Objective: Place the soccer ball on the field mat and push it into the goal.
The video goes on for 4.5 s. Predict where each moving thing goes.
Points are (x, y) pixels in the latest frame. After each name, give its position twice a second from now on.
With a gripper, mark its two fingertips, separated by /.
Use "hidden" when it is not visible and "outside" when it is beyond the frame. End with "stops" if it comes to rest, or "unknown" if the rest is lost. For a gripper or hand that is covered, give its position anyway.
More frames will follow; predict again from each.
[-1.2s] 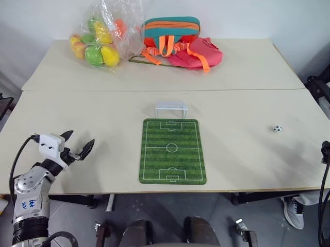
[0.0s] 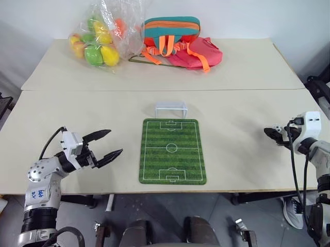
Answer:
small black-and-white soccer ball: (277, 129) (266, 125) (221, 135) (177, 164) (171, 171) (172, 173) (172, 173) (170, 163) (167, 138) (164, 114)
left gripper: (111, 130)/(123, 149) (112, 133)/(123, 152) (112, 137)/(121, 158) (113, 145)/(119, 169) (114, 147)/(120, 170) (114, 144)/(121, 167) (115, 144)/(122, 167) (113, 142)/(121, 164) (107, 132)/(116, 152) (101, 122)/(112, 140)
right gripper: (272, 128)/(264, 130) (259, 123)/(255, 126) (218, 132)/(215, 139) (173, 160)/(174, 170) (167, 167)/(170, 177) (166, 163)/(170, 177) (165, 166)/(169, 177) (173, 170)/(173, 175) (190, 146)/(189, 154) (208, 122)/(205, 133)

